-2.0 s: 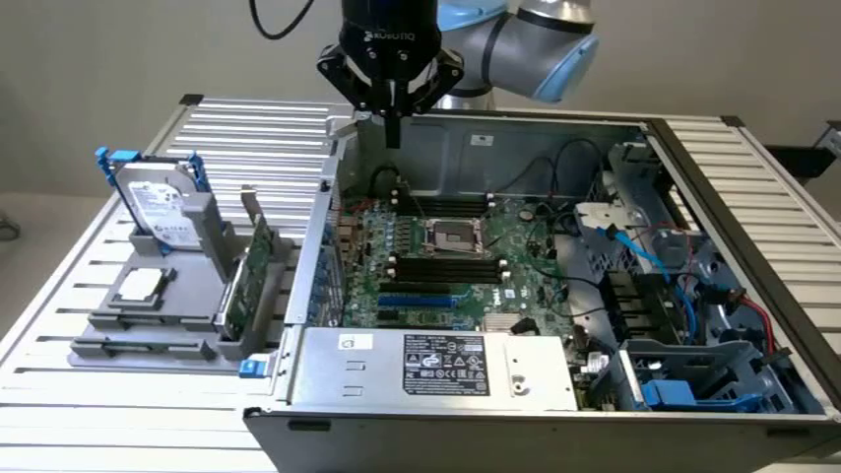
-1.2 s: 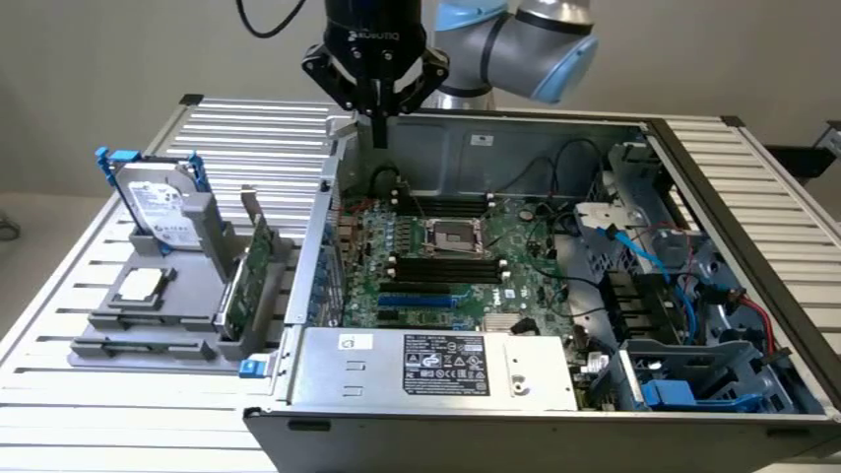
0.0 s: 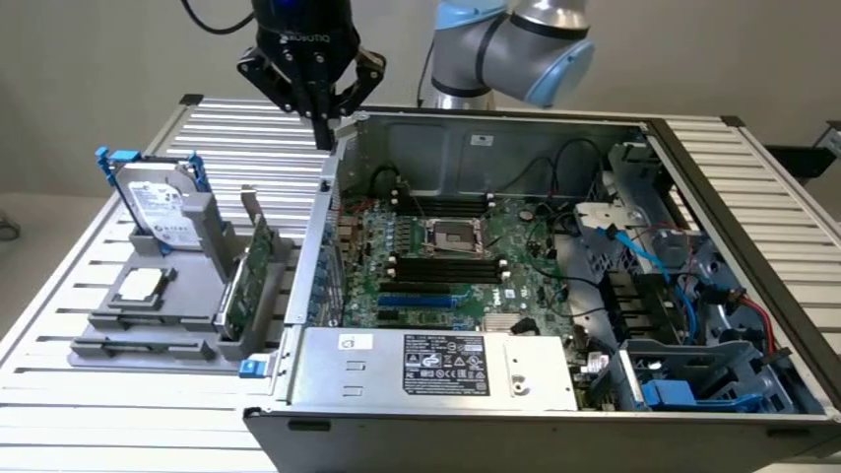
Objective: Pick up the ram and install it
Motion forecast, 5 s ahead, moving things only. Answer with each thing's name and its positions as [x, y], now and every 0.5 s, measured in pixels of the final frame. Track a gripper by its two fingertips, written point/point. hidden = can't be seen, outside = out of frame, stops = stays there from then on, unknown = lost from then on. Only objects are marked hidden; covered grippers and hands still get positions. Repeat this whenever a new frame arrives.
gripper: [326, 143]/[326, 143] [302, 146]/[302, 146] [278, 150]/[278, 150] [255, 155]/[255, 155] [235, 162]/[235, 162] [217, 172]/[217, 172] [197, 181]/[197, 181] [176, 190]/[176, 190] [153, 200]/[153, 200] [130, 210]/[130, 210] [107, 220]/[107, 220]

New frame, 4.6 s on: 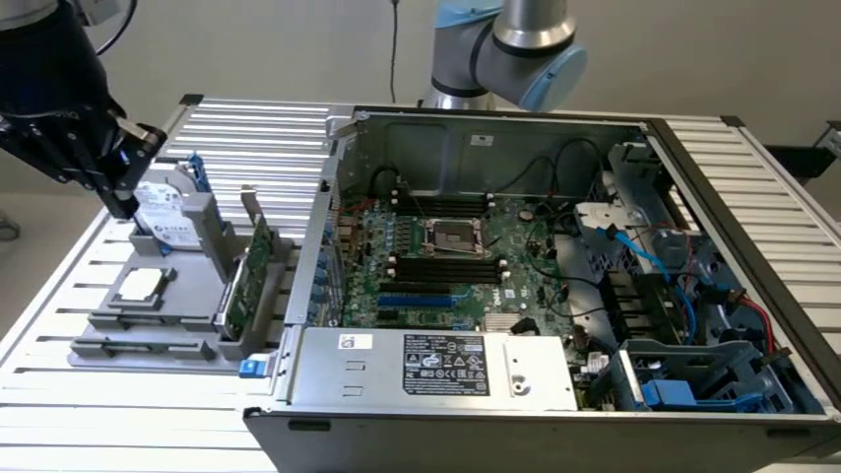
gripper: [126, 212]/[126, 212] [102, 222]/[102, 222] [93, 231]/[93, 231] [91, 234]/[91, 234] [87, 235]/[87, 235] stops

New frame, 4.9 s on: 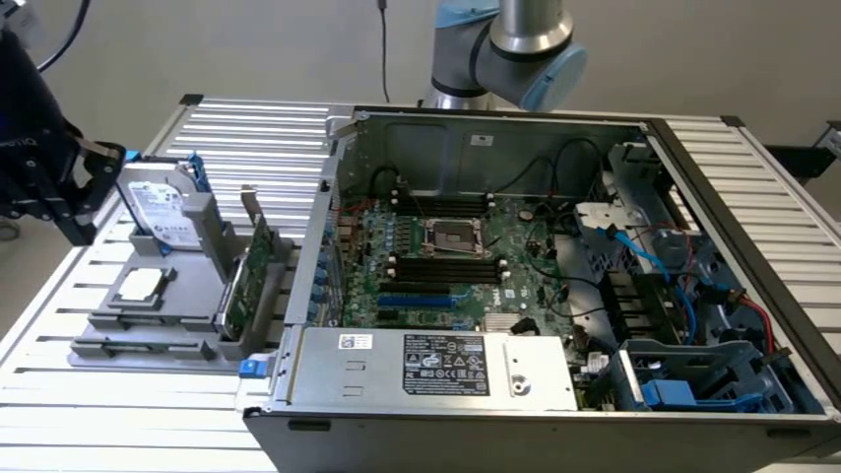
gripper: [85, 239]/[85, 239] [86, 243]/[86, 243] [88, 247]/[88, 247] [89, 250]/[89, 250] [90, 254]/[90, 254] [92, 257]/[92, 257] [92, 260]/[92, 260] stops

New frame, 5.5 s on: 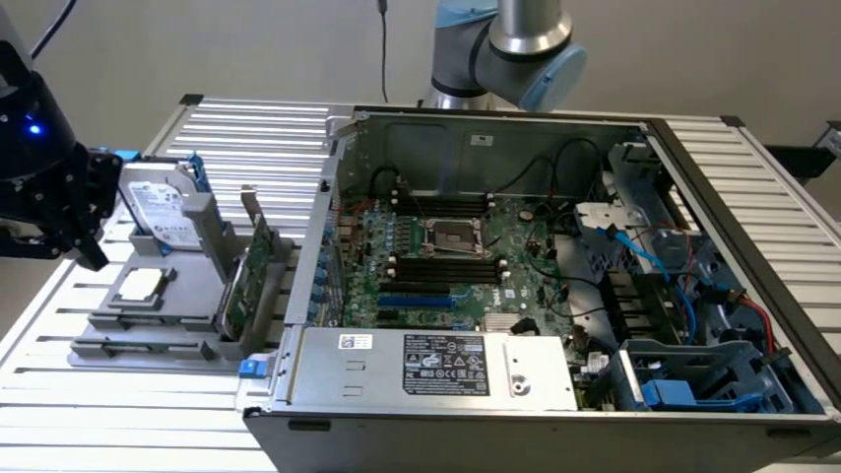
gripper: [93, 265]/[93, 265] [94, 266]/[94, 266] [95, 267]/[95, 267] [96, 267]/[96, 267] [97, 268]/[97, 268] [96, 268]/[96, 268] [96, 268]/[96, 269] [97, 267]/[96, 270] [101, 260]/[91, 278] [103, 265]/[93, 283] [106, 274]/[96, 292]

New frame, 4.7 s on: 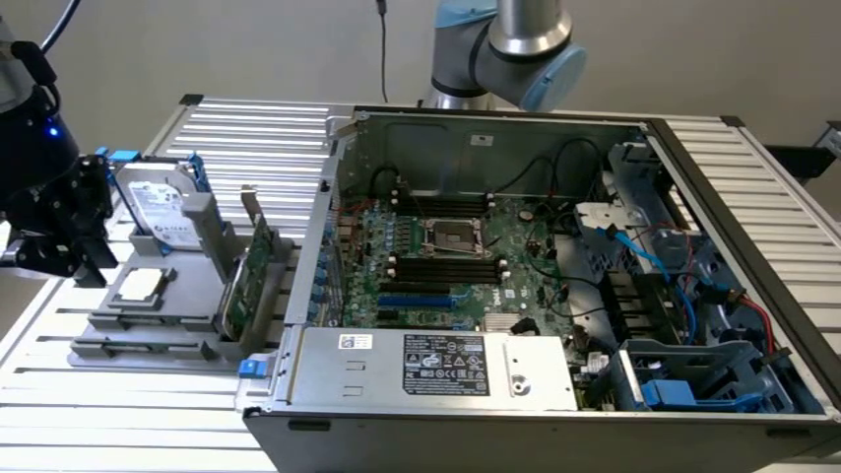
gripper: [104, 269]/[94, 287] [108, 278]/[98, 296] [111, 285]/[101, 303] [118, 291]/[109, 309] [132, 296]/[123, 314] [136, 302]/[128, 320] [139, 308]/[131, 326] [142, 314]/[134, 332] [145, 320]/[137, 338] [146, 327]/[138, 345] [146, 334]/[139, 352]

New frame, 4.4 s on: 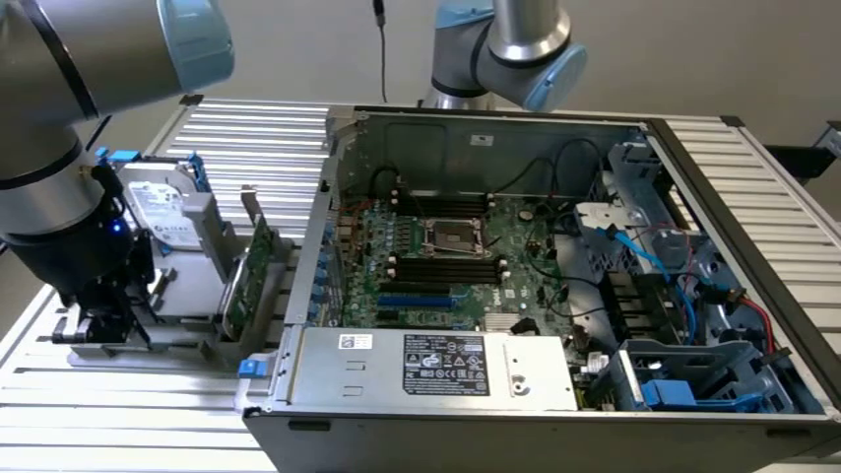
gripper: [146, 326]/[138, 344] [146, 332]/[138, 350] [147, 337]/[140, 355] [149, 341]/[142, 359] [151, 344]/[144, 362] [152, 343]/[145, 361] [152, 342]/[145, 359] [152, 340]/[145, 358] [150, 342]/[144, 356] stops

